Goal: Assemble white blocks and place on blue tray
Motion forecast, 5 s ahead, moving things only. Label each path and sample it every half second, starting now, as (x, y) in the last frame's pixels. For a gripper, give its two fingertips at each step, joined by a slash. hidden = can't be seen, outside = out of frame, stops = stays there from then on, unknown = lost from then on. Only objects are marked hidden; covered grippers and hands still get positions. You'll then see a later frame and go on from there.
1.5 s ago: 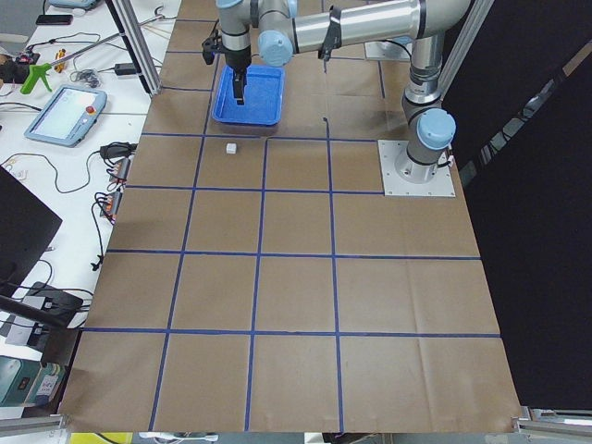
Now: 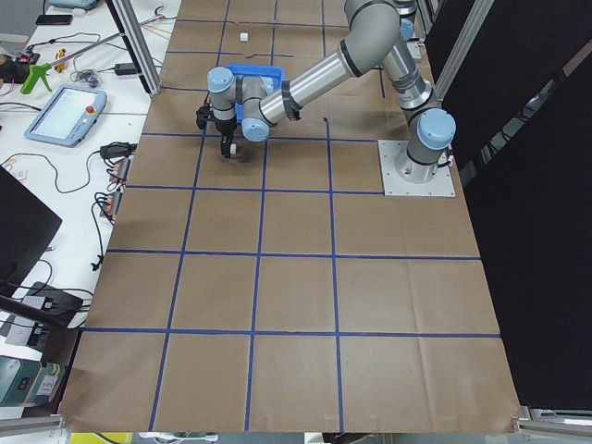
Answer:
white block: (231, 148) (230, 146) (229, 145) (228, 143) (235, 120) (242, 95) (246, 88) (249, 90) (251, 93) stops
robot's left gripper: (227, 157)/(230, 140) (228, 157)/(232, 140) (230, 154)/(232, 146) (226, 148)/(228, 142) (228, 112)/(229, 106) (239, 91)/(245, 87) (240, 88)/(248, 87) (247, 92)/(255, 92) (249, 95)/(257, 95) (246, 97)/(262, 96) (245, 97)/(263, 96)
robot's right gripper: outside outside outside (256, 4)/(237, 6) (255, 21)/(237, 21) (254, 30)/(236, 28) (255, 34)/(236, 33) (255, 36)/(238, 35) (252, 37)/(241, 37) (249, 37)/(242, 36) (243, 28)/(236, 27)

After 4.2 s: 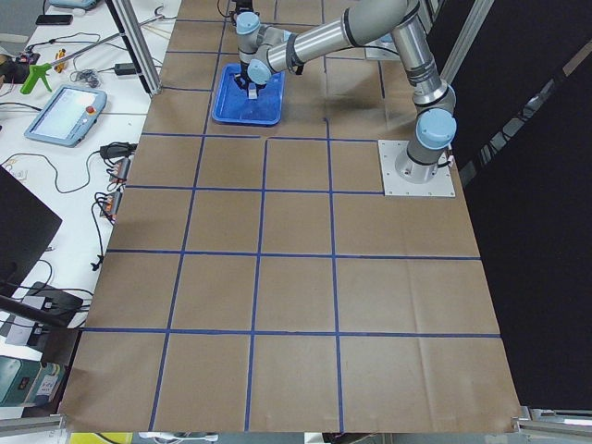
robot's left gripper: (250, 96)/(258, 96) (245, 97)/(263, 96) (244, 96)/(263, 95) (242, 94)/(261, 93) (234, 78)/(255, 77) (236, 71)/(258, 67) (252, 70)/(270, 59) (263, 66)/(272, 52) (273, 65)/(278, 50) (267, 70)/(270, 52) (269, 73)/(270, 54)
robot's right gripper: (250, 38)/(243, 38) (247, 34)/(240, 34) (243, 22)/(236, 22) (246, 14)/(238, 14) (251, 23)/(243, 23) (251, 40)/(243, 39) (252, 61)/(244, 60) (253, 81)/(245, 80) (251, 88)/(244, 87) (251, 90)/(244, 89) (254, 93)/(246, 92)

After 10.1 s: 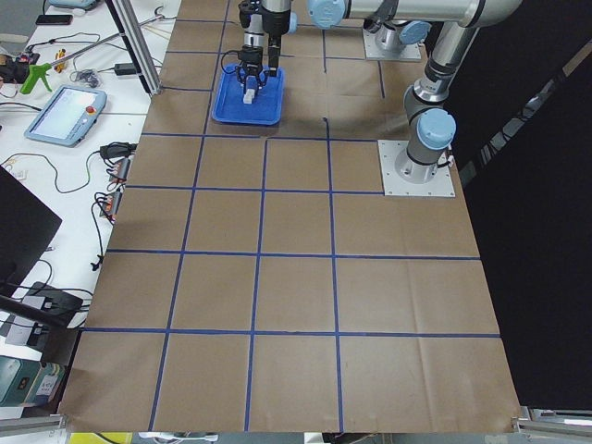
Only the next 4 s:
robot's right gripper: (258, 96)/(246, 94) (260, 94)/(243, 92) (259, 89)/(239, 85) (257, 73)/(237, 69) (257, 40)/(240, 35) (271, 4)/outside outside outside outside

